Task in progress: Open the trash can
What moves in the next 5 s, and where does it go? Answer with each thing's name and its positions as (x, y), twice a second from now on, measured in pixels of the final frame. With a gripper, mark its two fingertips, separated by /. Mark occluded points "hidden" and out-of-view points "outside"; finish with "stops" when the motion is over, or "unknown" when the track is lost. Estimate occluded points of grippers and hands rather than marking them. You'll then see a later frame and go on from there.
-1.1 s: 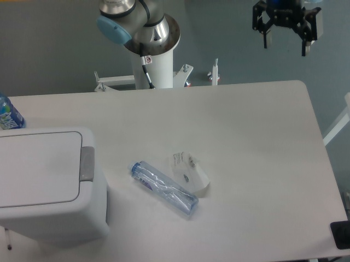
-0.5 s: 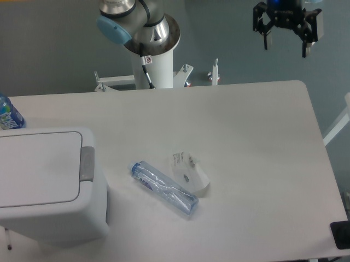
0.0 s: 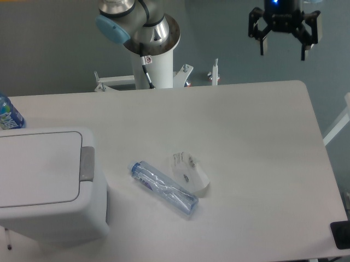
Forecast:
gripper: (303, 59)/(264, 54) (292, 82)/(251, 80) (260, 115)/(217, 117) (204, 153)/(163, 155) (170, 165)/(128, 164) (173, 166)/(129, 165) (173, 167)/(130, 166) (162, 169)/(119, 167) (141, 169)/(98, 166) (133, 170)/(90, 166) (133, 171)/(91, 167)

